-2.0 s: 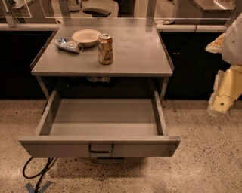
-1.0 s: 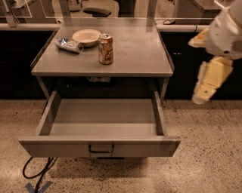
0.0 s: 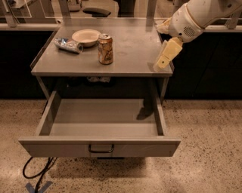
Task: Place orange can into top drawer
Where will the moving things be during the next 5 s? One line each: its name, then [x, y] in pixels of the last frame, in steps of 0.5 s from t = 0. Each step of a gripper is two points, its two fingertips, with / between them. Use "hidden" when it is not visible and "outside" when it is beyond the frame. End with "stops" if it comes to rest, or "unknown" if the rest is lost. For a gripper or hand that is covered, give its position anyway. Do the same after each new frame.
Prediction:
robot gripper with yellow fingers: [156, 69]/[157, 28] [153, 68]/[153, 28] [146, 64]/[142, 28] [130, 49]/[129, 13] [126, 43]/[130, 6] [128, 39]/[131, 4] [129, 31]/[131, 0] [128, 33]/[131, 2] [119, 42]/[126, 8] [115, 47]/[121, 15] [111, 52]/[116, 22]

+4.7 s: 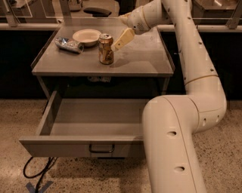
orange can: [106, 49] [106, 49] [106, 49] [106, 49] [106, 49] [106, 49] [113, 46] [128, 35] [141, 17] [140, 21] [147, 42]
robot gripper with yellow fingers: [113, 49]/[119, 18] [110, 53]/[115, 24] [107, 57]/[110, 30] [103, 60]/[106, 35] [102, 57]/[104, 40] [101, 54]/[103, 43] [108, 52]/[110, 40] [122, 42]/[124, 28] [132, 25]/[136, 9] [131, 30]/[135, 13] [138, 52]/[142, 34]

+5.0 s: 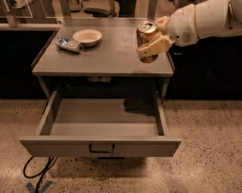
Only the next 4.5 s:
orange can: [147, 42] [145, 51] [140, 69] [135, 91] [129, 113] [128, 115] [128, 118] [127, 119] [127, 118] [127, 117]
robot gripper with yellow fingers: [138, 52]/[142, 34] [136, 61]/[140, 44] [133, 79]/[135, 62] [128, 100]/[130, 84] [123, 121]/[124, 107] [122, 123]/[123, 109] [122, 125]/[123, 111] [122, 126]/[122, 112] [121, 124]/[122, 111] [121, 123]/[122, 110]

